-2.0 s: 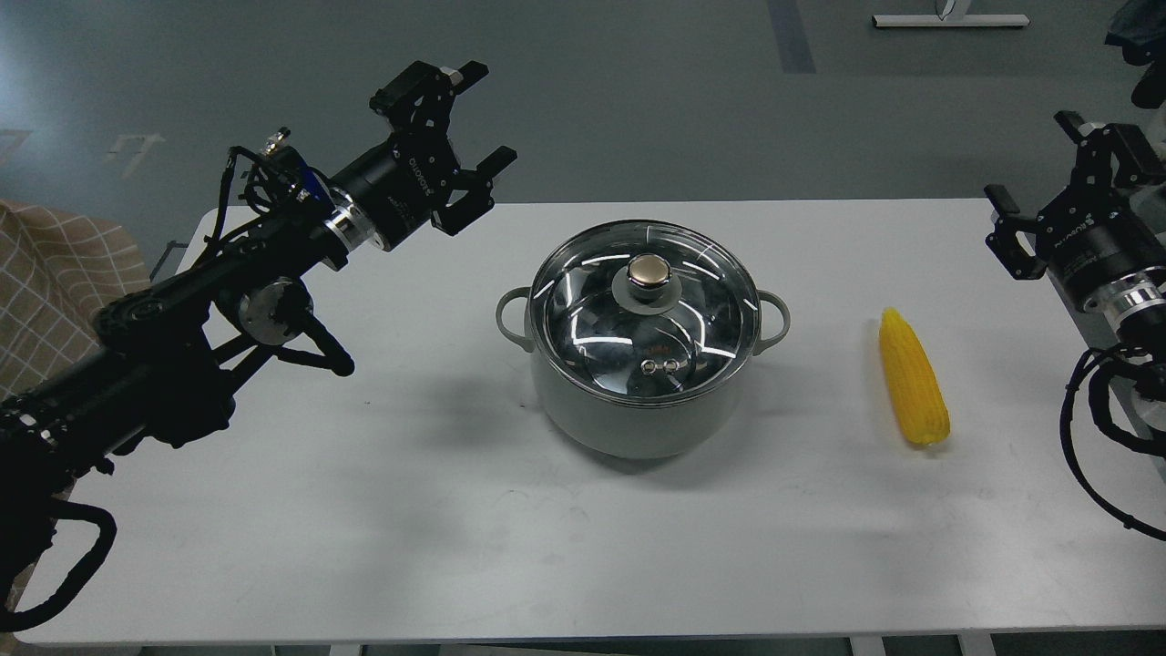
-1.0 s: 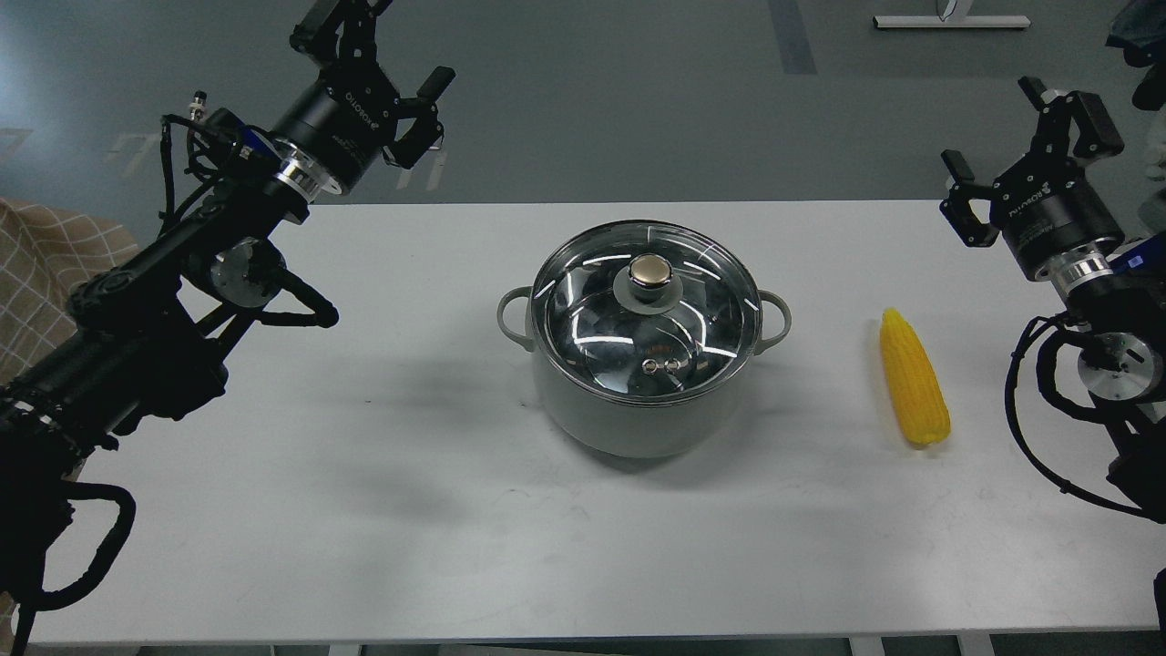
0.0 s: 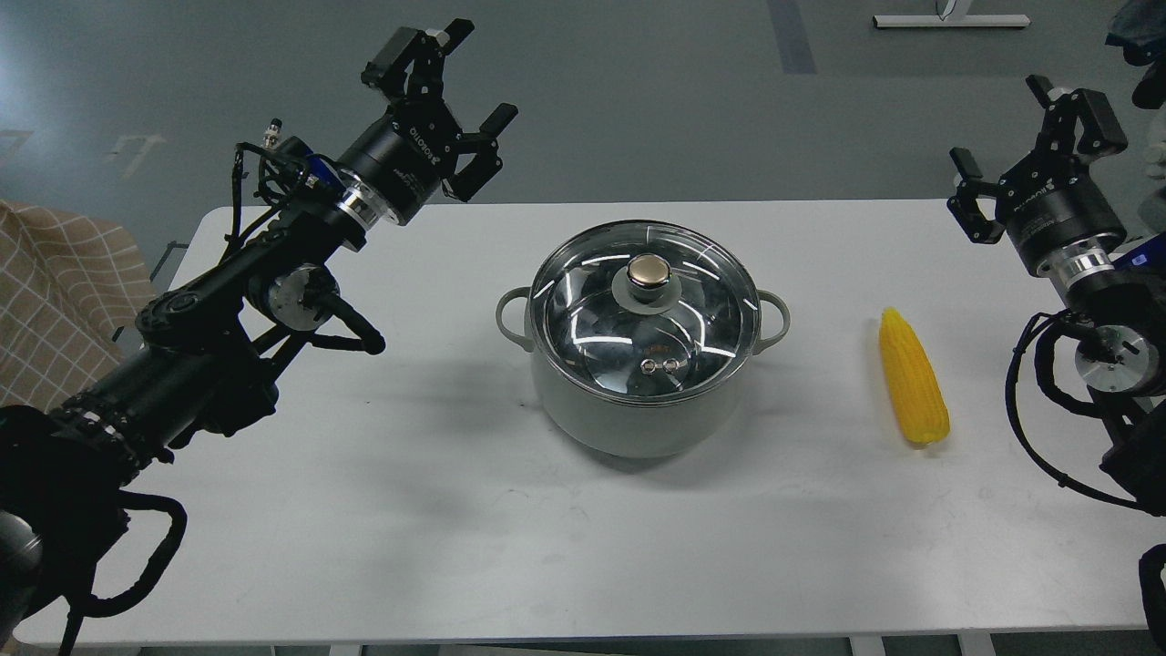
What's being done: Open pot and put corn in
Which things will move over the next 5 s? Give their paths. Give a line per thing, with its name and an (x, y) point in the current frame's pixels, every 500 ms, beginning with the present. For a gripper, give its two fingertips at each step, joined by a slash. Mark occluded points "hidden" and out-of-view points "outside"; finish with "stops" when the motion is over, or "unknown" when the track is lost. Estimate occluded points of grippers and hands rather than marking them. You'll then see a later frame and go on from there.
glass pot lid with gold knob: (645, 312) (645, 312) (645, 312) (645, 312) (645, 312) (645, 312) (645, 312) (647, 303) (582, 218) (346, 258) (303, 360)
robot's left gripper: (461, 29)/(506, 106) (459, 31)/(504, 108) (513, 45)/(536, 120) (695, 197)/(646, 153) (669, 297)/(633, 231) (666, 298)/(636, 246) (658, 292)/(639, 259) (655, 275)/(650, 266) (565, 184)/(558, 173) (342, 229)/(333, 220) (299, 331)/(289, 324)
robot's right gripper: (1026, 84)/(954, 151) (1044, 92)/(972, 159) (1048, 91)/(976, 158) (1069, 93)/(995, 160) (1071, 106)/(998, 172) (1070, 114)/(998, 180) (1069, 116)/(998, 181) (1067, 122)/(997, 187) (1075, 120)/(1004, 185) (1071, 128)/(1001, 193) (1067, 137)/(998, 202)

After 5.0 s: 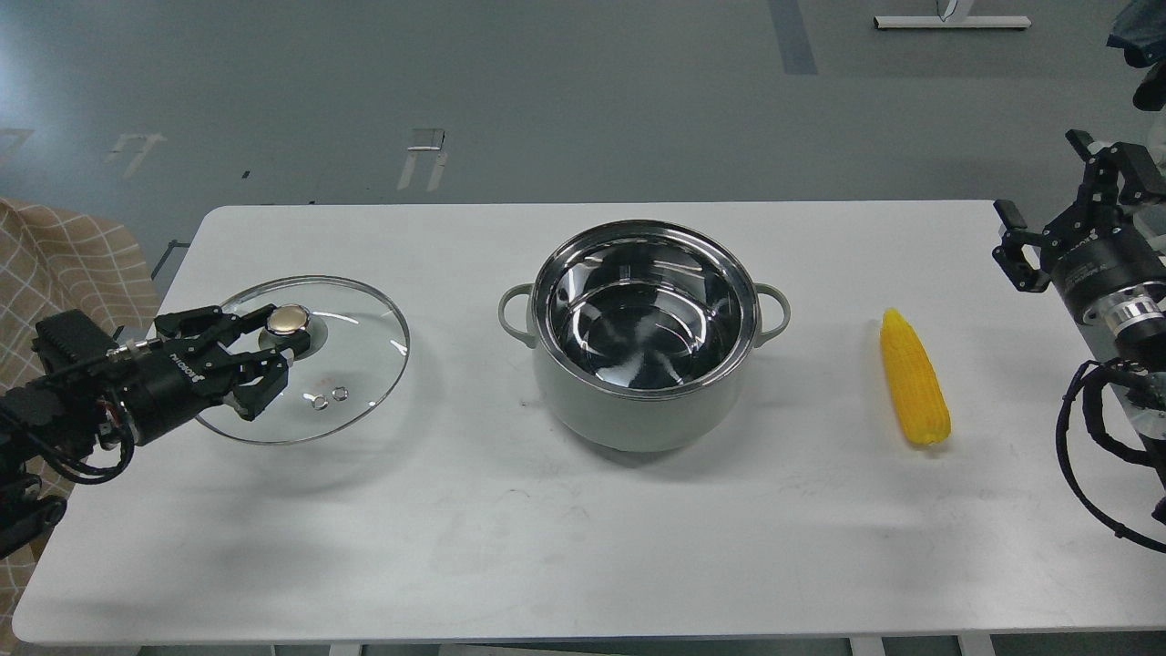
yellow corn cob: (915, 379) (915, 379) (915, 379) (915, 379) (915, 379) (915, 379) (915, 379) (915, 379) (915, 379) (903, 379) (922, 257)
robot's left gripper: (300, 329)/(290, 321) (314, 350)/(298, 340) (325, 356)/(308, 349) (319, 368)/(280, 352) (323, 362)/(273, 342) (331, 260)/(280, 237) outside outside outside outside outside
robot's right gripper: (1067, 137)/(998, 201) (1063, 139)/(995, 203) (1062, 148)/(994, 211) (1061, 150)/(994, 213) (1061, 150)/(994, 213) (1064, 147)/(998, 211) (1012, 179)/(1016, 237) (965, 310)/(1024, 319) (899, 356)/(954, 361) (878, 383)/(888, 383) (901, 306)/(903, 306)

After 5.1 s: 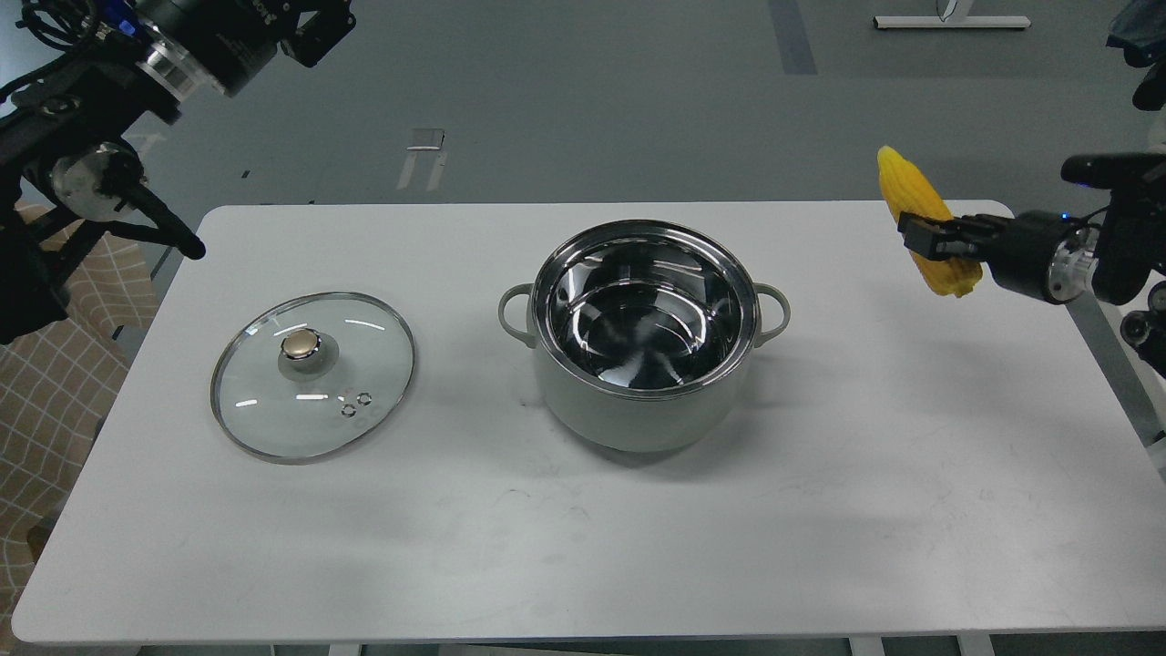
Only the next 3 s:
yellow corn cob: (929, 222) (716, 195) (663, 288) (647, 302) (642, 316) (647, 339) (656, 333)
robot's right gripper: (905, 241)/(907, 241) (706, 205)/(709, 204) (652, 302)/(658, 297) (627, 322)/(646, 307) (622, 333)/(647, 314) (620, 342)/(666, 305) (651, 160)/(711, 143)

